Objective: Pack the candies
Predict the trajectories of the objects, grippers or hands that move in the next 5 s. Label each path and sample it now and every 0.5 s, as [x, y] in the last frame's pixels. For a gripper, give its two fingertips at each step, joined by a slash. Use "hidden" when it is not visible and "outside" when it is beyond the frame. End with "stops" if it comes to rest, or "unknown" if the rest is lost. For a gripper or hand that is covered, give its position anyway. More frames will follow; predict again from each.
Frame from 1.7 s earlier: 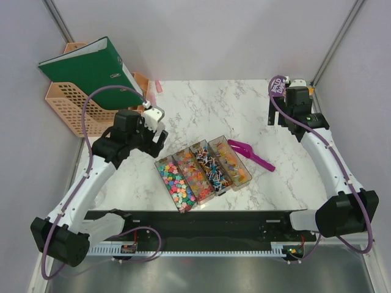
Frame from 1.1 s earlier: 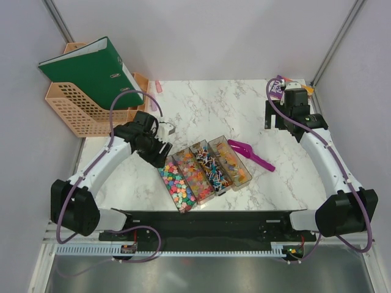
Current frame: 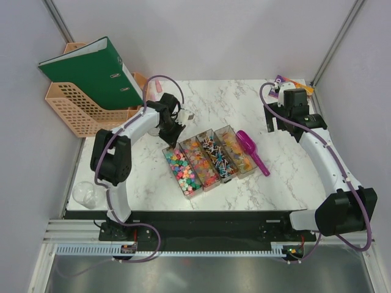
clear bin of multicoloured star candies: [182, 170] [190, 150] [198, 131] [198, 128] stops
clear bin of red and orange gummies: [200, 164] [207, 144] [214, 127] stops
clear bin of lollipops: [218, 156] [224, 138] [230, 121] stops
clear bin of yellow-orange candies: [236, 151] [242, 134] [248, 118] stops
magenta plastic scoop: [252, 151] [269, 151] [284, 150] [284, 150] [284, 150] [284, 150] [282, 150] [278, 150] [277, 149] [279, 149] [275, 133]
robot's left gripper: [174, 146]/[174, 146] [188, 120]/[188, 120] [193, 109]/[193, 109] [179, 91]/[189, 106] [154, 110]/[167, 126] [158, 120]/[169, 134] [161, 115]/[173, 128] [164, 112]/[176, 125] [165, 112]/[177, 124] [166, 112]/[178, 124] [168, 110]/[180, 122]
robot's right gripper: [272, 124]/[295, 119] [274, 125]/[296, 118] [274, 125]/[296, 118] [270, 125]/[292, 118] [261, 144]/[277, 133] [271, 160]/[290, 157] [277, 163]/[288, 163] [280, 164]/[286, 164] [279, 163]/[289, 162] [282, 166]/[290, 165] [290, 163]/[290, 163]

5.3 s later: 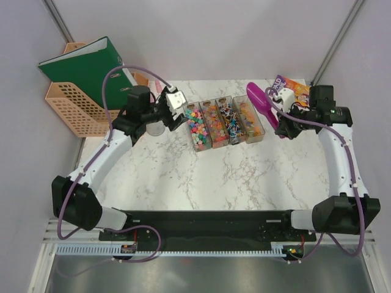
magenta plastic scoop: [265, 109] [232, 119] [217, 124] [213, 125] [211, 130] [211, 136] [211, 142] [214, 129] [218, 113] [218, 119] [218, 119]
robot's left gripper: [180, 101]/[188, 118] [189, 93]/[193, 106] [192, 82]/[195, 96] [197, 89]/[197, 103] [198, 102]/[197, 110] [194, 117]/[194, 117] [189, 129]/[189, 129] [189, 111]/[189, 111] [192, 106]/[192, 106] [191, 112]/[191, 112] [191, 112]/[191, 112]
robot's right gripper: [276, 132]/[276, 132] [237, 142]/[237, 142] [225, 148]/[225, 148] [222, 149]/[222, 149] [221, 149]/[221, 149] [225, 153]/[225, 152] [236, 118]/[238, 115] [246, 107]/[258, 91] [242, 113]/[248, 92] [238, 128]/[238, 109] [232, 132]/[232, 118]

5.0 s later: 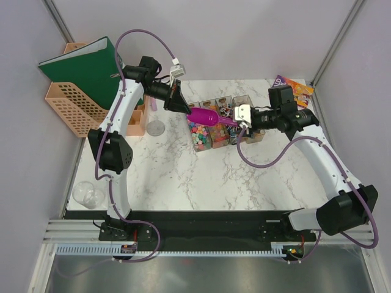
magenta plastic scoop: [218, 119] [218, 118] [225, 115] [237, 113] [236, 112] [231, 103] [225, 103] [221, 107] [223, 110] [237, 106] [275, 94]
clear round jar: [88, 194] [88, 194] [88, 194] [88, 194] [88, 194] [88, 194] [88, 194] [88, 193] [93, 185] [122, 166] [190, 153]
robot's left gripper: [191, 112]/[191, 112] [191, 112]/[191, 112] [189, 112]/[190, 115] [145, 115]/[151, 122] [95, 159]/[105, 163] [93, 187]/[103, 191] [91, 196]/[101, 198] [92, 193]/[101, 193] [98, 188]/[99, 188] [121, 149]/[121, 149] [199, 134]/[199, 134]
robot's right gripper: [232, 132]/[231, 118] [231, 124]/[231, 113] [232, 121]/[233, 116] [253, 118]/[255, 113] [247, 121]/[248, 117] [242, 107]/[244, 103] [234, 107]/[235, 103] [231, 108]/[232, 104] [232, 115]/[233, 111] [242, 105]/[245, 101] [278, 97]/[282, 93]

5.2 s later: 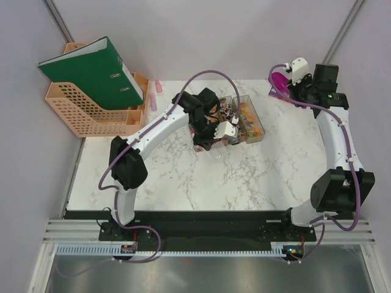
clear bin of multicoloured star candies: [197, 126] [197, 126] [197, 126] [197, 126] [197, 126] [207, 129] [218, 132] [225, 134] stops
clear bin of red and orange gummies: [214, 124] [214, 124] [214, 124] [214, 124] [214, 124] [221, 123] [228, 122] [233, 121] stops
clear bin of lollipops: [231, 120] [231, 120] [231, 120] [231, 120] [231, 120] [235, 117] [239, 113] [242, 110] stops
clear bin of yellow-orange candies: [249, 118] [249, 118] [249, 118] [249, 118] [249, 118] [251, 112] [253, 104] [255, 100] stops
magenta plastic scoop: [288, 90] [289, 97] [289, 100] [283, 99] [272, 102] [276, 106] [283, 111] [284, 112] [271, 109] [277, 99] [279, 96]
clear round jar: [214, 148] [218, 165] [223, 166] stops
robot's left gripper: [208, 149]/[208, 149] [211, 168]/[211, 168] [222, 166]/[219, 172] [221, 119]/[220, 129] [183, 115]/[183, 115] [186, 141]/[186, 141] [216, 150]/[216, 150] [216, 115]/[218, 122] [187, 90]/[195, 98] [195, 97]/[202, 104] [199, 101]/[206, 108]
robot's right gripper: [291, 96]/[296, 93] [292, 106]/[296, 103] [295, 110]/[299, 107] [291, 109]/[295, 106] [275, 107]/[279, 105] [279, 109]/[283, 107] [290, 115]/[294, 113] [294, 109]/[298, 106] [278, 109]/[280, 106] [280, 98]/[282, 95] [284, 102]/[287, 99]

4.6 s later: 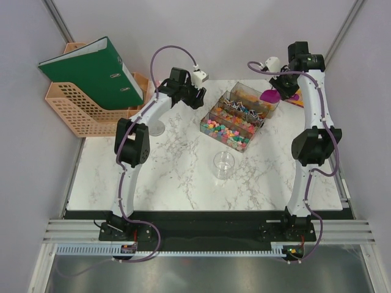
clear bin of multicoloured star candies: [225, 134] [225, 134] [225, 134] [222, 136] [214, 140] stops
clear bin of red and orange gummies: [233, 121] [233, 121] [233, 121] [232, 124] [229, 131] [229, 131] [229, 131] [229, 131] [228, 132] [226, 132] [224, 130]
clear bin of lollipops: [242, 110] [242, 110] [242, 110] [242, 114] [242, 123] [242, 123] [242, 123] [242, 123] [240, 122] [236, 121] [232, 119]
clear bin of yellow-orange candies: [255, 100] [255, 100] [255, 100] [255, 102] [255, 106] [255, 106] [253, 107] [252, 108] [247, 105] [241, 102] [235, 99]
magenta plastic scoop: [279, 96] [280, 96] [281, 95] [281, 96] [280, 99] [281, 102] [273, 105] [264, 107] [256, 106] [247, 102] [240, 99]
robot's left gripper: [196, 98]/[203, 104] [200, 102]/[207, 109] [206, 108]/[212, 114] [208, 117]/[209, 118] [205, 122]/[205, 122] [204, 122]/[209, 127] [204, 121]/[211, 128] [204, 120]/[211, 127] [203, 120]/[211, 127] [200, 117]/[208, 124] [196, 118]/[204, 125]
robot's right gripper: [282, 98]/[285, 95] [285, 103]/[288, 100] [287, 102]/[290, 99] [287, 97]/[290, 93] [286, 102]/[288, 98] [289, 103]/[291, 99] [280, 107]/[282, 103] [273, 112]/[274, 108] [270, 110]/[271, 106] [256, 105]/[258, 101] [248, 102]/[249, 99]

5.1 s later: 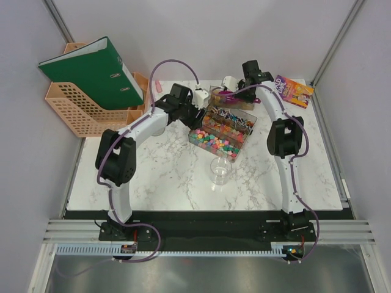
magenta plastic scoop: [238, 98] [238, 98] [238, 97] [239, 97] [241, 95] [242, 91] [245, 105] [248, 122] [247, 146] [244, 153] [244, 153]
robot's left gripper: [193, 118]/[201, 126] [184, 117]/[192, 126] [180, 119]/[187, 128] [180, 118]/[187, 127] [182, 116]/[189, 125] [182, 116]/[189, 125] [173, 115]/[182, 125] [165, 110]/[177, 117] [160, 117]/[172, 124] [153, 112]/[167, 119] [158, 113]/[171, 121]
robot's right gripper: [246, 102]/[247, 98] [246, 101]/[247, 98] [247, 101]/[248, 98] [249, 101]/[250, 97] [251, 97]/[252, 94] [252, 95]/[254, 92] [255, 106]/[256, 103] [267, 127]/[268, 122] [261, 152]/[260, 147] [260, 153]/[260, 148] [254, 154]/[254, 148]

